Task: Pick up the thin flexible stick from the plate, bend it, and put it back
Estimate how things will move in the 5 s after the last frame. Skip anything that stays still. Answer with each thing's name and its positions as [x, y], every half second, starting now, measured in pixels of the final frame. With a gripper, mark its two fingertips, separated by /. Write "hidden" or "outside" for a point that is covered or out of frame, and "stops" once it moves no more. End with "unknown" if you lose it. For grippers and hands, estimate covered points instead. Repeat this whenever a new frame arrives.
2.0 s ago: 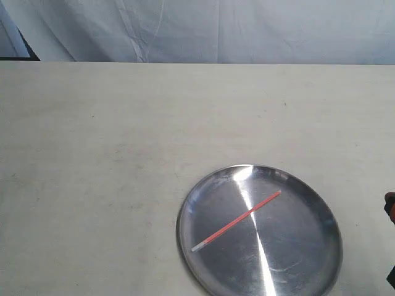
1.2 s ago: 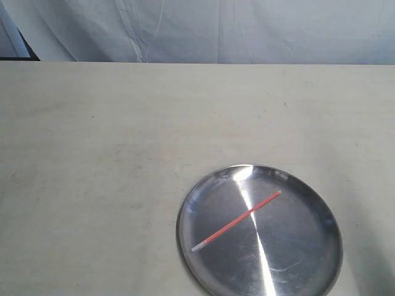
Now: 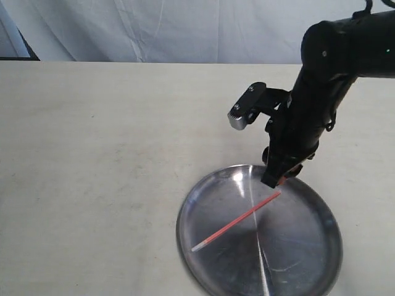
thin orange flexible stick: [237, 221] [236, 221] [246, 231] [250, 237] [252, 240] [254, 223] [256, 205] [255, 194] [250, 176] [246, 158] [247, 165]
robot's left gripper: outside outside outside outside outside outside outside outside outside outside [87, 133]/[98, 140]
robot's right gripper: [273, 182]/[284, 164] [264, 200]/[273, 180] [264, 204]/[277, 187] [278, 218]/[287, 198] [279, 220]/[289, 200] [279, 228]/[289, 207] [283, 221]/[284, 219] [284, 215]/[285, 213] [290, 188]/[291, 186] [289, 202]/[291, 200] [272, 204]/[274, 202]

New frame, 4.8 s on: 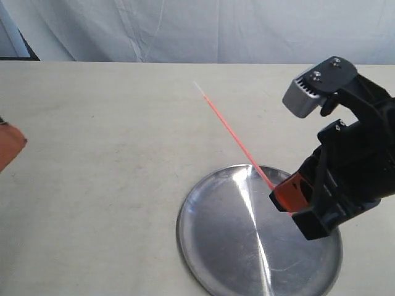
thin orange flexible stick: [243, 149] [254, 189] [248, 163] [236, 143] [230, 155] [251, 163] [256, 172] [260, 165] [264, 148] [265, 152] [260, 152]
robot's left gripper: [15, 120]/[30, 134] [137, 133]/[139, 127] [136, 105]/[135, 90] [224, 111]/[238, 97] [250, 93]/[251, 92] [276, 100]/[277, 100] [278, 104]/[279, 104] [271, 117]/[273, 117] [256, 116]/[257, 117] [273, 80]/[274, 81] [267, 55]/[268, 56]
robot's right gripper: [275, 200]/[277, 197] [273, 244]/[275, 242] [256, 224]/[259, 222] [239, 210]/[241, 208] [237, 224]/[239, 222] [222, 195]/[254, 180] [228, 237]/[230, 236] [265, 208]/[266, 208] [217, 203]/[218, 202] [261, 203]/[262, 202] [235, 239]/[261, 215]

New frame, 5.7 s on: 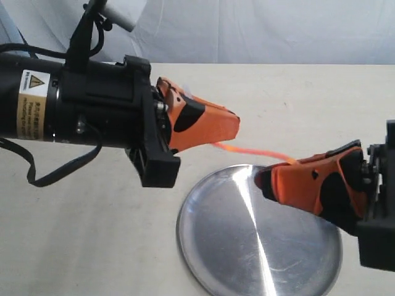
thin orange flexible stick: [254, 152] [254, 144] [262, 143] [254, 144] [245, 144] [237, 144] [229, 141] [223, 165] [215, 155] [211, 155] [209, 162]
robot's left gripper: [241, 127]/[242, 128] [250, 133]/[251, 134] [286, 72]/[287, 74] [256, 69]/[258, 70] [257, 71]/[258, 73] [250, 83]/[251, 84] [282, 66]/[284, 67] [262, 110]/[263, 112] [298, 51]/[299, 53] [253, 141]/[254, 143] [299, 76]/[300, 78]
robot's right gripper: [256, 183]/[257, 182] [221, 167]/[222, 166] [254, 214]/[255, 214] [227, 206]/[232, 200] [246, 222]/[255, 213] [256, 199]/[258, 196] [290, 211]/[293, 209] [244, 212]/[246, 209] [257, 228]/[259, 225] [271, 200]/[273, 198] [234, 245]/[235, 241]

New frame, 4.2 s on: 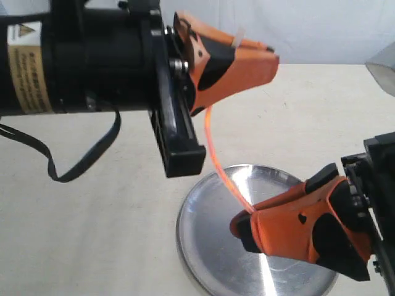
thin orange flexible stick: [212, 151] [210, 158] [208, 160] [208, 155] [227, 146] [241, 135] [235, 127] [242, 124] [243, 122] [258, 115] [234, 132]
robot's left gripper: [282, 70]/[283, 72] [296, 111]/[297, 113] [269, 146]/[270, 148] [310, 66]/[311, 68] outside [326, 48]/[328, 49] [303, 55]/[305, 57] [323, 36]/[325, 38] [303, 54]/[304, 55] [338, 17]/[339, 18] [326, 51]/[328, 52]
robot's right gripper: [232, 232]/[234, 228] [287, 230]/[289, 227] [235, 195]/[236, 193] [291, 224]/[291, 224] [253, 192]/[283, 168] [243, 202]/[272, 176] [251, 203]/[283, 185] [220, 198]/[251, 185] [241, 209]/[243, 207] [233, 195]/[235, 193] [271, 190]/[273, 188]

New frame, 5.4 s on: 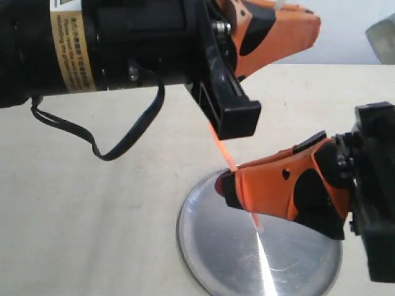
thin orange flexible stick: [217, 120] [241, 143] [246, 135] [249, 141] [252, 167] [272, 140] [278, 140] [286, 163] [297, 210] [277, 208] [277, 228]
robot's left gripper: [318, 45]/[319, 46] [322, 70]/[323, 72] [323, 95]/[324, 97] [324, 78]/[325, 80] [329, 85]/[330, 85] [341, 61]/[343, 61] [344, 64]/[346, 65] [334, 20]/[388, 48] outside outside outside
robot's right gripper: [218, 182]/[220, 179] [271, 166]/[273, 164] [281, 187]/[284, 185] [264, 217]/[266, 214] [294, 219]/[296, 216] [310, 200]/[312, 198] [313, 200]/[315, 198] [343, 217]/[346, 215] [341, 252]/[344, 250] [295, 231]/[303, 228] [293, 205]/[295, 205]

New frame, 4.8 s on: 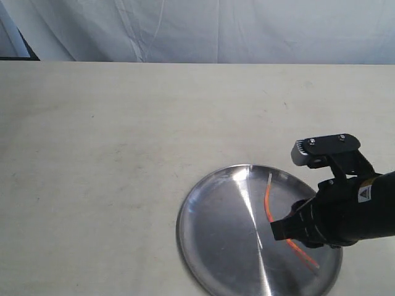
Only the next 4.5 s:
robot's right gripper: [281, 230]/[305, 224] [307, 174]/[308, 174] [356, 151]/[357, 151] outside stops

